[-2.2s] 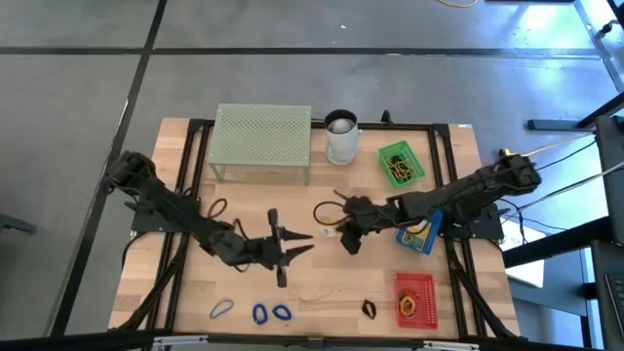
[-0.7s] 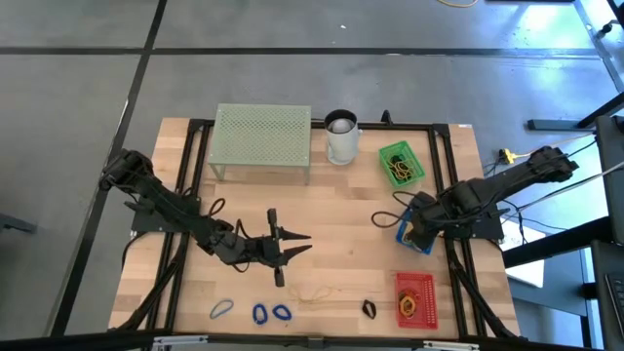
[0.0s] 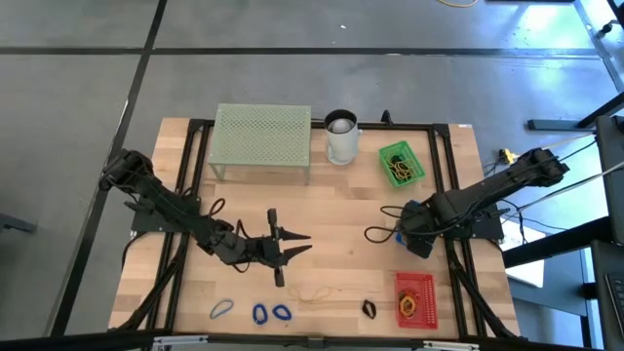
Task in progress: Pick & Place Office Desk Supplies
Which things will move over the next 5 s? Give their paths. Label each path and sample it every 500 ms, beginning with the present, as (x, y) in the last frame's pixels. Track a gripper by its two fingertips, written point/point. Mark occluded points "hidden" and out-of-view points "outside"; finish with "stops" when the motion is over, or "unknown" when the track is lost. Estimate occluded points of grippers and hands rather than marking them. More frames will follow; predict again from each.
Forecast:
dark blue hair tie: (259, 314) (259, 314) (259, 314) (259, 314) (259, 314) (259, 314) (259, 314) (265, 307) (293, 283) (310, 256) (314, 252)
robot's left gripper: (311, 238)/(312, 245) (311, 238)/(312, 245) (311, 238)/(312, 245) (311, 238)/(312, 245) (301, 256)/(301, 266) (260, 308)/(256, 320) (265, 300)/(261, 310) (263, 303)/(263, 304) (292, 274)/(292, 275) (310, 244)/(311, 246) (312, 249)/(312, 250)
robot's right gripper: (424, 233)/(426, 230) (421, 231)/(426, 222) (420, 222)/(427, 209) (417, 210)/(424, 198) (402, 211)/(412, 201) (383, 214)/(392, 204) (383, 214)/(392, 204) (382, 214)/(391, 204) (376, 209)/(386, 200) (362, 202)/(372, 193) (350, 205)/(359, 196)

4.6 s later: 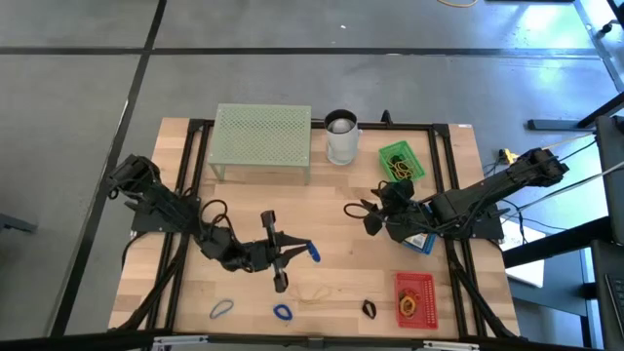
dark blue hair tie: (313, 252) (315, 252) (316, 252) (321, 247) (328, 240) (329, 240) (330, 242) (343, 262) hidden hidden hidden
robot's left gripper: (311, 243)/(312, 245) (312, 249)/(312, 251) (312, 248)/(313, 250) (321, 238)/(322, 240) (328, 234)/(328, 236) (329, 232)/(329, 234) (327, 234)/(328, 240) (318, 227)/(322, 241) (314, 222)/(318, 235) stops
robot's right gripper: (362, 200)/(372, 191) (344, 209)/(353, 199) (328, 242)/(332, 226) (329, 261)/(330, 243) (329, 260)/(329, 241) (329, 256)/(329, 245) (329, 251)/(329, 249) (340, 255)/(340, 255) (393, 306)/(393, 306) (412, 294)/(413, 293) (410, 296)/(414, 291)

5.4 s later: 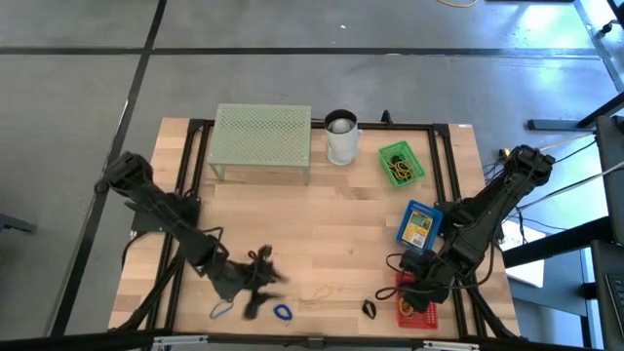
light blue rubber band: (221, 309) hidden hidden hidden hidden hidden (283, 288) (318, 274) (328, 272) (328, 270) (331, 267)
robot's left gripper: (289, 283)/(286, 296) (215, 296)/(215, 308) (221, 294)/(221, 306) (222, 291)/(221, 297) (234, 297)/(234, 297) (249, 293)/(249, 293) (286, 285)/(286, 285) (317, 265)/(317, 266) (330, 267)/(330, 267) (331, 265)/(331, 265) (333, 262)/(333, 263)
robot's right gripper: (407, 296)/(412, 287) (403, 292)/(407, 283) (400, 289)/(404, 280) (398, 287)/(401, 277) (398, 287)/(401, 277) (394, 284)/(398, 273) (383, 269)/(387, 259) (368, 262)/(371, 249) (344, 273)/(344, 259) (329, 273)/(327, 255) (322, 278)/(319, 259)

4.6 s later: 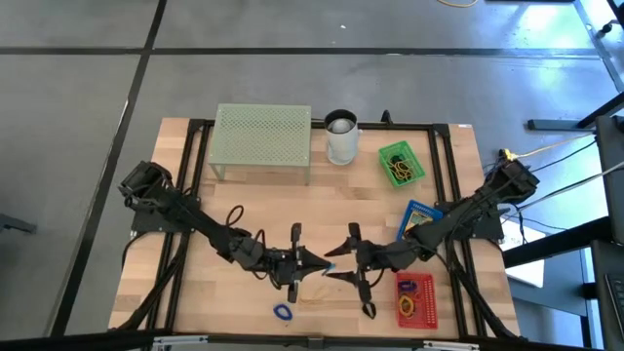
light blue rubber band: (329, 269) (331, 266) (333, 262) (334, 262) hidden hidden hidden hidden hidden hidden (399, 165)
robot's left gripper: (331, 265)/(331, 265) (334, 262)/(334, 262) (335, 258)/(335, 258) (335, 259)/(335, 260) (333, 247)/(334, 255) (323, 225)/(327, 234) (325, 228)/(328, 237) (325, 229)/(328, 237) (325, 229)/(328, 237) (326, 229)/(328, 237) (314, 270)/(313, 279)
robot's right gripper: (327, 275)/(325, 256) (321, 277)/(318, 258) (321, 273)/(319, 261) (320, 268)/(320, 268) (321, 265)/(321, 265) (341, 231)/(341, 231) (378, 192)/(378, 192) (400, 172)/(400, 172) (409, 161)/(410, 161) (405, 164)/(414, 161) (396, 178)/(405, 173)

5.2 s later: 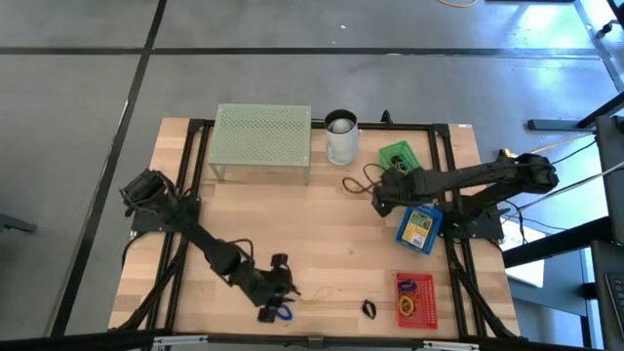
dark blue hair tie: (283, 312) (283, 312) (282, 313) (292, 301) (316, 262) (325, 249) (324, 248) (324, 248) (324, 250) (327, 250) (345, 268)
robot's left gripper: (297, 290)/(295, 300) (286, 298)/(283, 309) (282, 302)/(280, 306) (292, 298)/(291, 299) (310, 259)/(310, 260) (318, 245)/(319, 246) (318, 243)/(319, 245) (320, 237)/(320, 238) (320, 241)/(321, 244) (308, 233)/(313, 244) (305, 231)/(310, 241)
robot's right gripper: (390, 191)/(398, 186) (379, 213)/(385, 207) (374, 218)/(380, 212) (366, 219)/(372, 213) (338, 220)/(342, 212) (326, 261)/(325, 249) (324, 262)/(322, 249) (325, 264)/(323, 255) (324, 260)/(324, 259) (326, 246)/(326, 246) (356, 289)/(356, 288)

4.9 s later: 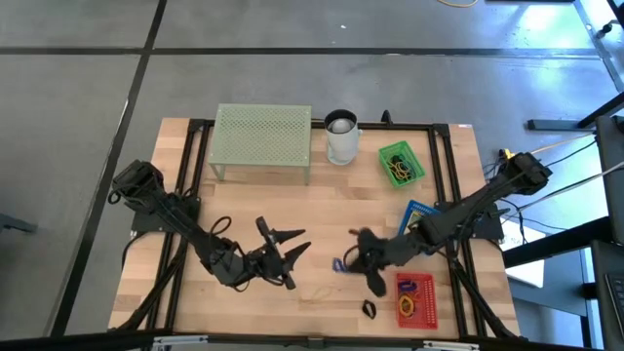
dark blue hair tie: (339, 265) (369, 277) (398, 289) (409, 293) (409, 295) hidden hidden hidden hidden hidden (408, 299)
pale yellow rubber band: (311, 293) (311, 293) (311, 293) (311, 293) (311, 293) (311, 293) (311, 293) (315, 291) (321, 282) (327, 276) (327, 280)
robot's left gripper: (305, 231)/(310, 241) (305, 231)/(310, 241) (306, 231)/(310, 241) (309, 237)/(313, 248) (304, 282)/(302, 292) (301, 290)/(297, 300) (300, 291)/(298, 295) (305, 288)/(305, 288) (319, 270)/(319, 270) (323, 269)/(323, 269) (323, 275)/(323, 275)
robot's right gripper: (343, 270)/(343, 270) (404, 332)/(404, 331) (418, 307)/(418, 306) (414, 309)/(418, 301) (415, 310)/(419, 301) (409, 307)/(414, 297) (410, 307)/(415, 298) (412, 309)/(417, 300) (405, 306)/(408, 297) (382, 295)/(381, 283) (357, 263)/(356, 249)

